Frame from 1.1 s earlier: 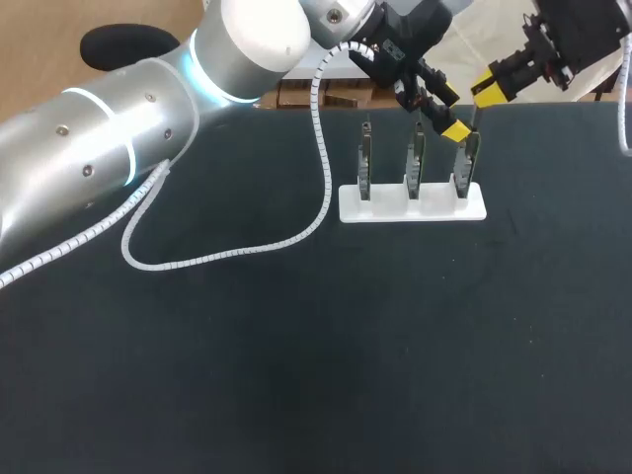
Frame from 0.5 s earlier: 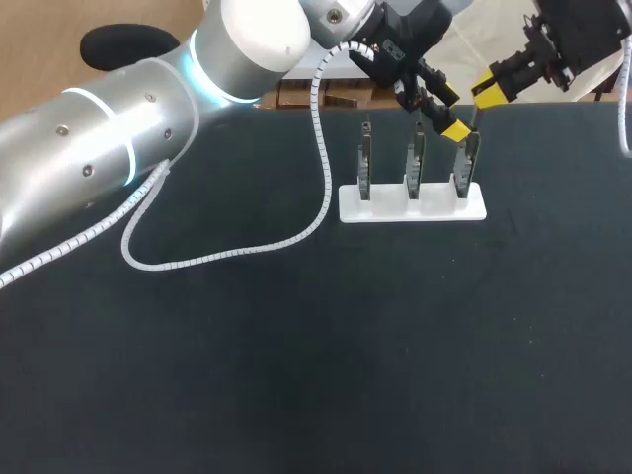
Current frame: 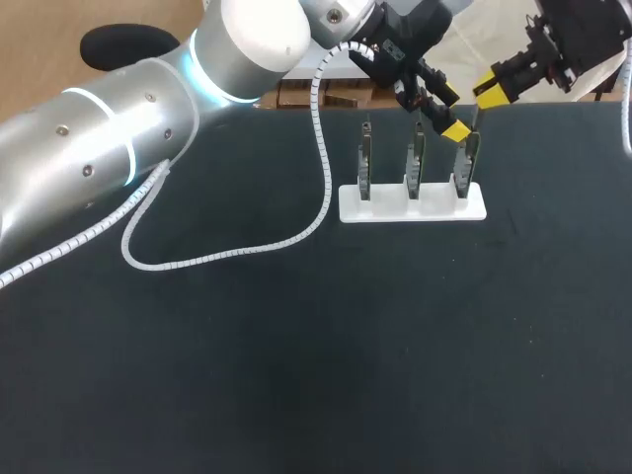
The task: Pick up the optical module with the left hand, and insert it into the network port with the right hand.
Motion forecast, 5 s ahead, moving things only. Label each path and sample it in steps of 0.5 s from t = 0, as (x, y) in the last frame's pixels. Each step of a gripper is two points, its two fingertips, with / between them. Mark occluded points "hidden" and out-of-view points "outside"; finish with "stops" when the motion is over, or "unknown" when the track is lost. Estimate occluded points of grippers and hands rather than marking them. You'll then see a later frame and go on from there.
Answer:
robot's right gripper: (477, 101)/(474, 95) (476, 103)/(473, 97) (476, 105)/(473, 99) (475, 107)/(472, 102) (474, 110)/(471, 102) (485, 117)/(473, 83) (500, 109)/(489, 76) (503, 99)/(498, 84) (488, 90)/(488, 90) (478, 93)/(478, 93) (473, 96)/(473, 95)

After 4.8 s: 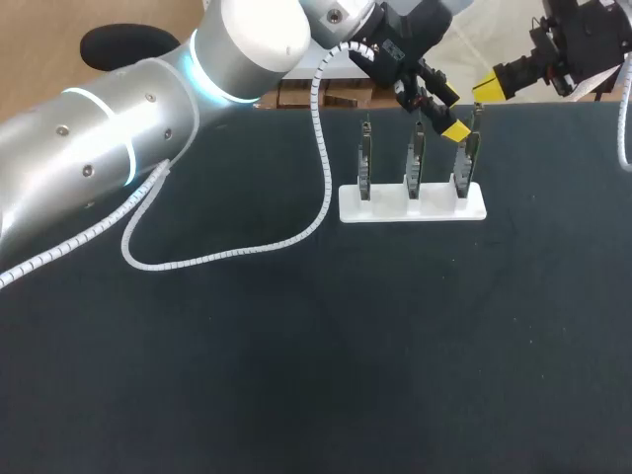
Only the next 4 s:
small metal optical module: (475, 121) (475, 123) (474, 128) (473, 133) stops
robot's left gripper: (455, 103)/(463, 134) (455, 103)/(463, 134) (455, 103)/(463, 134) (455, 103)/(463, 134) (455, 103)/(463, 134) (455, 103)/(463, 134) (455, 103)/(463, 134) (455, 103)/(463, 134) (450, 54)/(459, 91)
robot's right gripper: (474, 94)/(474, 94) (473, 99)/(473, 99) (473, 107)/(472, 107) (472, 115)/(472, 115) (472, 117)/(471, 117) (471, 120)/(471, 120) (470, 107)/(470, 106) (488, 93)/(487, 92) (495, 75)/(495, 75)

